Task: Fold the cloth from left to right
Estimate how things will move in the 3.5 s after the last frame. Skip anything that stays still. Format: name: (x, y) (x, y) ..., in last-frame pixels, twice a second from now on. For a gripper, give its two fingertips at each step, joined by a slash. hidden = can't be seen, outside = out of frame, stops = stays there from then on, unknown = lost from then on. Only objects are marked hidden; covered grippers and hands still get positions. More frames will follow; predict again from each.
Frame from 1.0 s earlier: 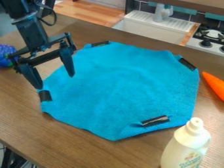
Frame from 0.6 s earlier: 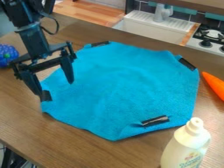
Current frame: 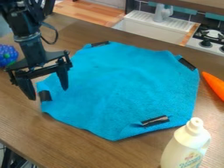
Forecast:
blue cloth with black tape: (120, 88) (120, 88) (119, 88) (105, 93) (100, 94) (109, 90) (119, 87) (128, 84)
black robot gripper: (33, 100)/(65, 90) (38, 104)/(66, 96) (42, 104)/(56, 100) (31, 101)/(39, 99) (34, 91)/(42, 88) (70, 82)/(77, 79) (105, 72)/(113, 70) (141, 63)/(148, 61)

